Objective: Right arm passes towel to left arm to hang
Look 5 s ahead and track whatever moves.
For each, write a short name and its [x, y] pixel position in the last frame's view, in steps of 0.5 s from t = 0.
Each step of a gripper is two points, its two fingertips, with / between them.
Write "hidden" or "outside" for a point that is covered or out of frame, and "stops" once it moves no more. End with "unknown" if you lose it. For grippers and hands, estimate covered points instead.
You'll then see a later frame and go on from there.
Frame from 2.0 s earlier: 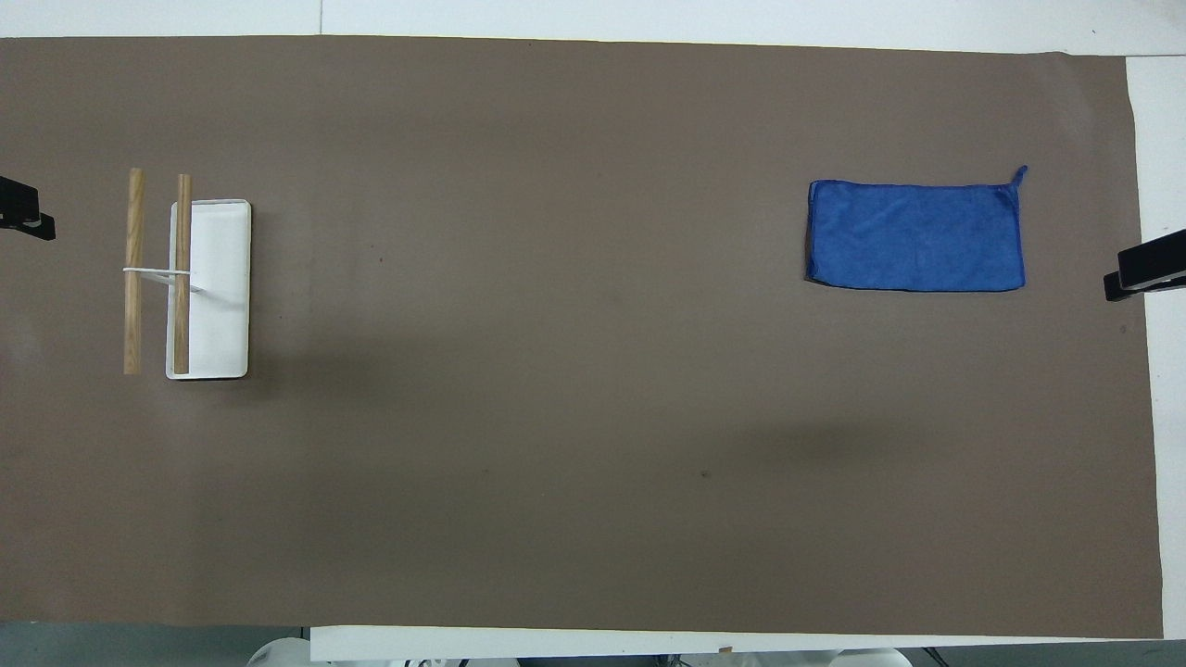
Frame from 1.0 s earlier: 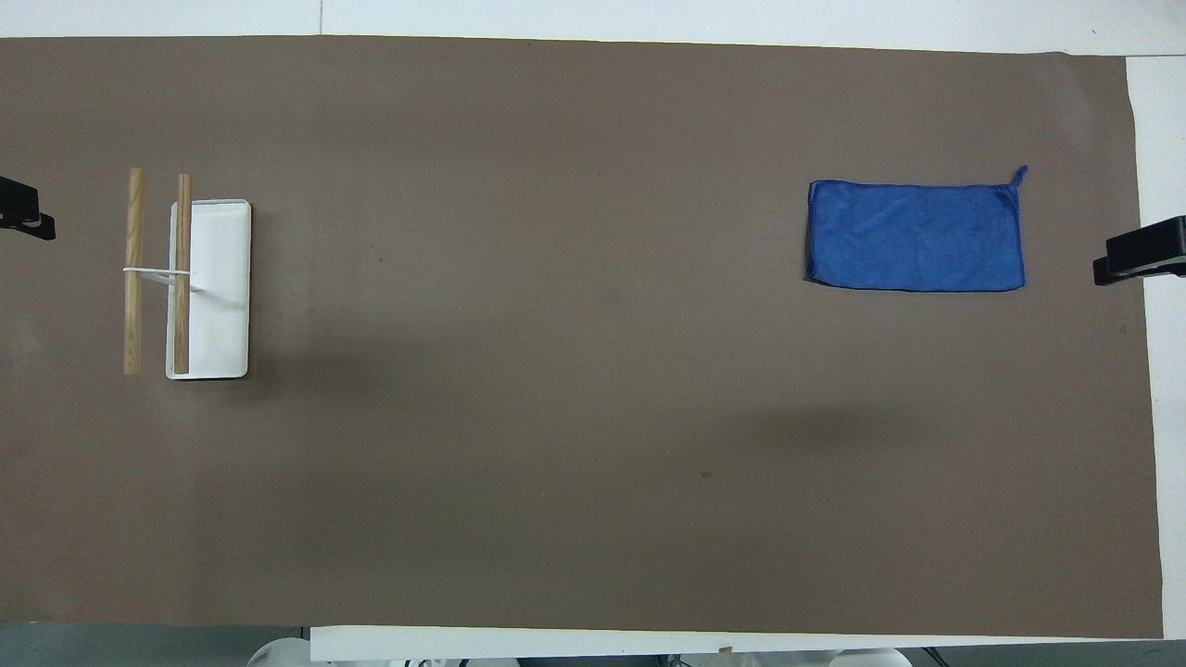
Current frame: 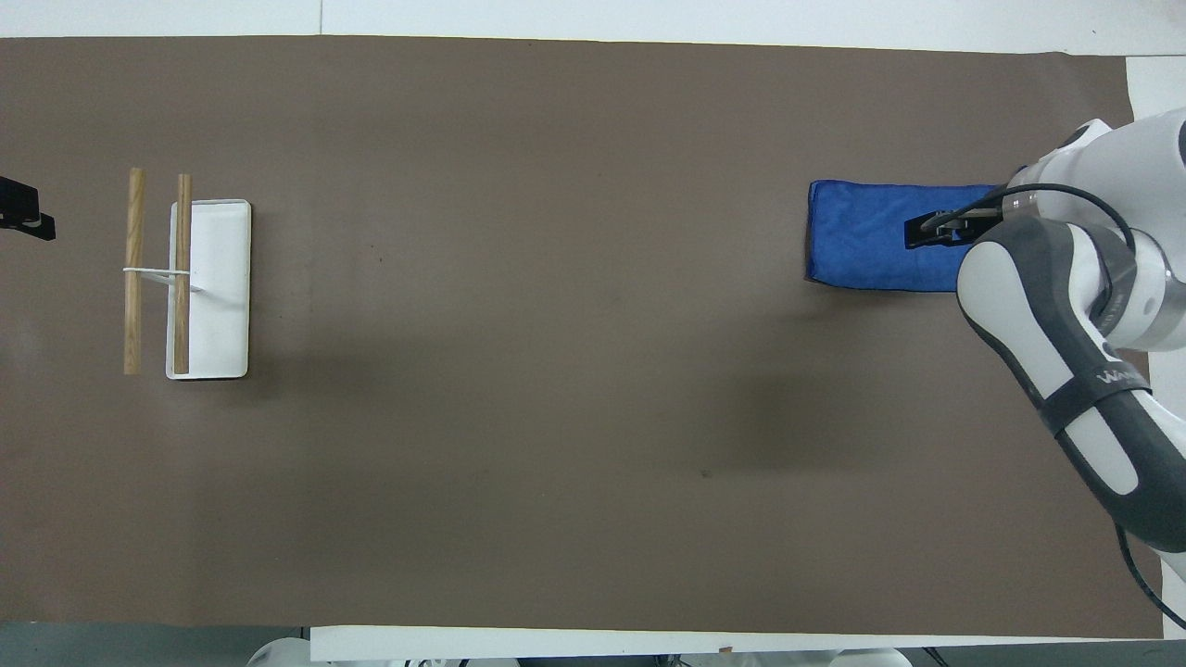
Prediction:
blue towel: [915, 235] [915, 235] [915, 235] [914, 237] [908, 243] [901, 242] [843, 231] [679, 246] [564, 254] [539, 259] [538, 262]
robot's left gripper: [32, 230]/outside [32, 230]/outside [32, 230]/outside [32, 230]/outside [32, 230]/outside [32, 230]/outside [33, 231]/outside [170, 227]/[83, 265] [353, 182]/[313, 271] [441, 207]/[420, 275] [459, 220]/[439, 278]
robot's right gripper: [975, 242]/[906, 243] [951, 255]/[890, 263] [941, 262]/[886, 269] [934, 264]/[890, 270] [914, 269]/[906, 270] [936, 255]/[927, 257] [868, 229]/[859, 226] [703, 224]/[696, 214] [568, 241]/[562, 229] [554, 240]/[548, 228] [551, 244]/[545, 231]

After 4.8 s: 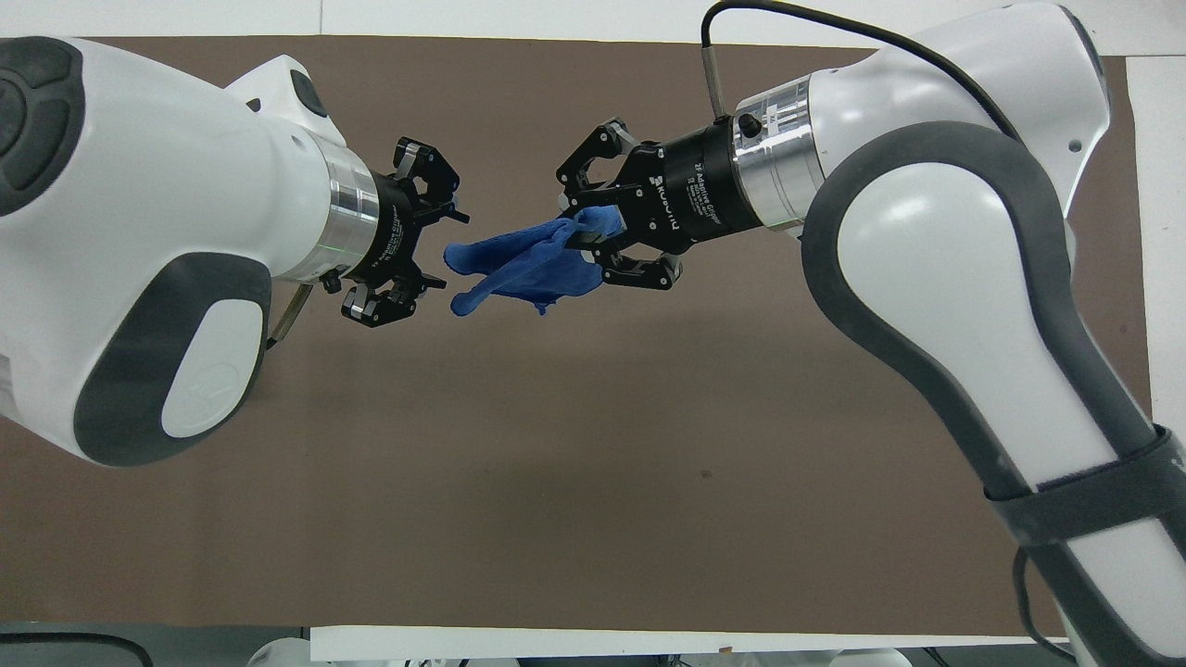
blue towel: [537, 261] [539, 262] [538, 265] [463, 256] [324, 248] [240, 256] [174, 259] [146, 249] [136, 238] [149, 243] [154, 245]
robot's left gripper: [450, 214]/[430, 274] [470, 236]/[453, 281] [449, 242]/[448, 244] [403, 202]/[402, 204] [219, 193]/[218, 195] [111, 204]/[110, 205] [23, 207]/[21, 209] outside outside outside outside
robot's right gripper: [551, 244]/[545, 231] [551, 244]/[546, 232] [551, 245]/[546, 232] [617, 259]/[574, 201] [799, 217]/[717, 199] [1038, 249]/[929, 244] outside/[1067, 293] outside/[1088, 292] outside/[1100, 284] stops

